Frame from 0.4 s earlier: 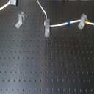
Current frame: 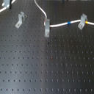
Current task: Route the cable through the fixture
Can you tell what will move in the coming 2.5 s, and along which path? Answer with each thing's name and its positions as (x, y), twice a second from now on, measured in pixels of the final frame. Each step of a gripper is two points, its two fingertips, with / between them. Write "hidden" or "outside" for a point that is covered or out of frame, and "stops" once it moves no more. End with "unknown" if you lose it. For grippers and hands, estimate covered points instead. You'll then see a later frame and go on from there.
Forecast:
white cable with colored bands: (45, 21) (45, 19) (43, 20) (43, 22) (43, 24) (43, 24)
robot gripper: (6, 8)/(8, 7) (22, 4)/(24, 3) (19, 1)/(21, 0) (18, 7)/(20, 6) (15, 8)/(16, 7) (16, 9)/(17, 8)

